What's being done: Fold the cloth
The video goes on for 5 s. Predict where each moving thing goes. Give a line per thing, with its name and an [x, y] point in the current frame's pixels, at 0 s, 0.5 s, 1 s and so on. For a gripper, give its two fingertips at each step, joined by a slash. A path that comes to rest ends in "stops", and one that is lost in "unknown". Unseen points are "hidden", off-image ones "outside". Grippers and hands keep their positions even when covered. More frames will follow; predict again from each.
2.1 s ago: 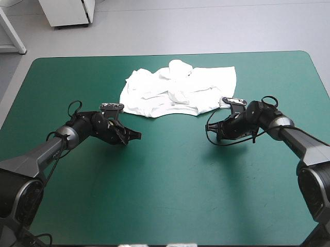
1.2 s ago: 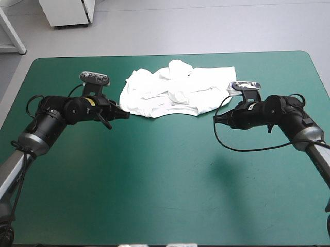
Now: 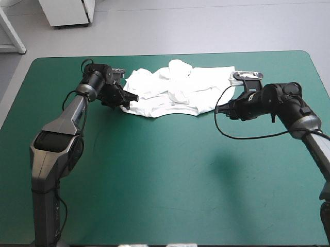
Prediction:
white T-shirt: [178, 90] [178, 90] [178, 90] [178, 90] [178, 90] [170, 77] [185, 79] [164, 103] [178, 137] [178, 150] [177, 151]
left gripper: [128, 109]/[117, 105] [128, 107]/[121, 105] [127, 107]/[125, 105] [127, 107]/[125, 105] [128, 106]/[126, 105] [102, 42]/[99, 42] [72, 6]/[69, 6] [30, 2]/[26, 2] [113, 35]/[111, 35] [135, 74]/[133, 73] [139, 77]/[128, 75]
right gripper: [229, 116]/[244, 117] [227, 104]/[241, 105] [224, 96]/[238, 97] [220, 101]/[232, 102] [223, 102]/[225, 102] [249, 49]/[252, 49] [290, 7]/[293, 7] [308, 1]/[311, 1] [250, 41]/[252, 41] [223, 70]/[225, 70] [216, 78]/[228, 79]

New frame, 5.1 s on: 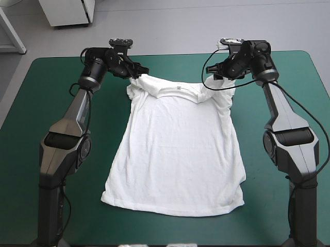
white T-shirt: [177, 151] [177, 151] [177, 151] [177, 151] [177, 151] [177, 151] [177, 151] [177, 151] [177, 151] [179, 140] [185, 110]
left gripper: [139, 77]/[127, 75] [119, 40]/[100, 39] [104, 57]/[81, 54] [100, 150]/[82, 147] [113, 195]/[100, 191] [115, 195]/[104, 193] [112, 194]/[110, 193] [112, 194]/[110, 193] [112, 194]/[110, 193] [115, 179]/[113, 178] [107, 117]/[104, 116]
right gripper: [215, 79]/[228, 80] [232, 53]/[249, 54] [237, 102]/[256, 103] [254, 169]/[274, 171] [252, 172]/[271, 174] [252, 173]/[271, 175] [247, 178]/[265, 180] [234, 193]/[248, 194] [230, 198]/[239, 199] [237, 181]/[239, 182] [257, 119]/[260, 119]

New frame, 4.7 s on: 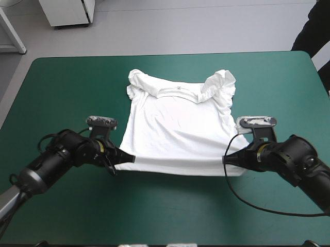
white T-shirt: [181, 129] [189, 93] [177, 83] [180, 60] [184, 38] [185, 43] [183, 67] [182, 92] [181, 121] [181, 139] [183, 146]
left gripper: [117, 163]/[115, 162] [97, 73]/[94, 72] [35, 2]/[32, 2] [60, 0]/[57, 0] [87, 0]/[84, 0] [105, 25]/[102, 25] [115, 68]/[112, 67] [125, 110]/[123, 110] [115, 165]/[113, 165] [107, 191]/[104, 190] [110, 166]/[92, 163]
right gripper: [242, 163]/[244, 164] [272, 76]/[275, 76] [309, 2]/[312, 2] [291, 0]/[294, 0] [271, 0]/[274, 0] [258, 28]/[261, 28] [250, 77]/[253, 77] [242, 125]/[244, 126] [246, 171]/[248, 172] [249, 195]/[251, 196] [253, 167]/[273, 169]

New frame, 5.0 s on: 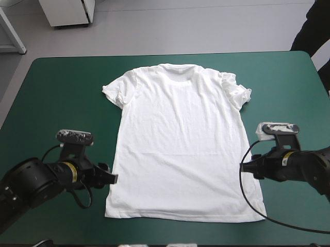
white T-shirt: [183, 146] [183, 146] [183, 146] [183, 146] [183, 146] [183, 146] [184, 144] [186, 138] [188, 133] [186, 106] [182, 78]
left gripper: [109, 169]/[91, 166] [117, 129]/[101, 126] [126, 116]/[112, 112] [130, 121]/[117, 118] [128, 122]/[118, 119] [127, 120]/[122, 119] [124, 115]/[122, 114] [121, 106]/[119, 105] [117, 96]/[115, 96] [104, 62]/[102, 62] [95, 24]/[93, 23]
right gripper: [253, 169]/[273, 171] [252, 134]/[270, 136] [250, 117]/[268, 118] [250, 115]/[267, 117] [245, 114]/[261, 116] [236, 115]/[251, 116] [233, 109]/[245, 110] [238, 95]/[245, 96] [243, 81]/[246, 82] [257, 60]/[260, 61] [268, 37]/[270, 37]

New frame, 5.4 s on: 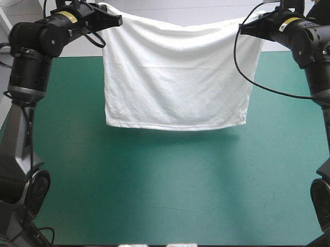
white T-shirt: [179, 73] [182, 81] [184, 90] [185, 106] [185, 124] [185, 138] [185, 138] [185, 138] [185, 138] [186, 138] [183, 137]
left gripper: [106, 9]/[103, 9] [116, 39]/[114, 39] [127, 69]/[124, 69] [125, 107]/[123, 106] [121, 146]/[119, 145] [118, 175]/[113, 174] [117, 159]/[102, 157] [109, 129]/[91, 127] stops
right gripper: [259, 20]/[262, 20] [250, 53]/[253, 53] [241, 86]/[243, 87] [243, 119]/[245, 120] [247, 152]/[249, 153] [250, 176]/[255, 177] [256, 162]/[272, 164] [266, 146]/[282, 148] [259, 158]/[271, 160] [264, 162]/[266, 163] [239, 143]/[241, 144]

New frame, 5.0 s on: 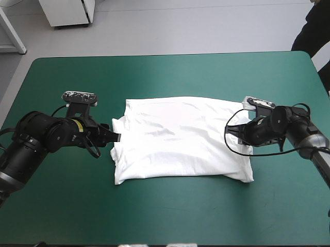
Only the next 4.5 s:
white T-shirt: [183, 137] [181, 137] [180, 137] [180, 137] [180, 137] [180, 137] [180, 137] [180, 137] [180, 137] [182, 129]
left gripper: [109, 128]/[92, 126] [109, 128]/[92, 126] [110, 128]/[92, 126] [112, 155]/[96, 152] [122, 172]/[107, 169] [127, 178]/[116, 176] [127, 180]/[122, 178] [126, 180]/[124, 179] [126, 180]/[124, 179] [127, 154]/[125, 153]
right gripper: [241, 142]/[243, 143] [212, 155]/[215, 156] [202, 154]/[214, 155] [233, 168]/[249, 169] [245, 176]/[262, 178] [246, 178]/[263, 180] [239, 177]/[254, 178] [230, 175]/[244, 176] [231, 176]/[238, 176] [235, 155]/[237, 156]

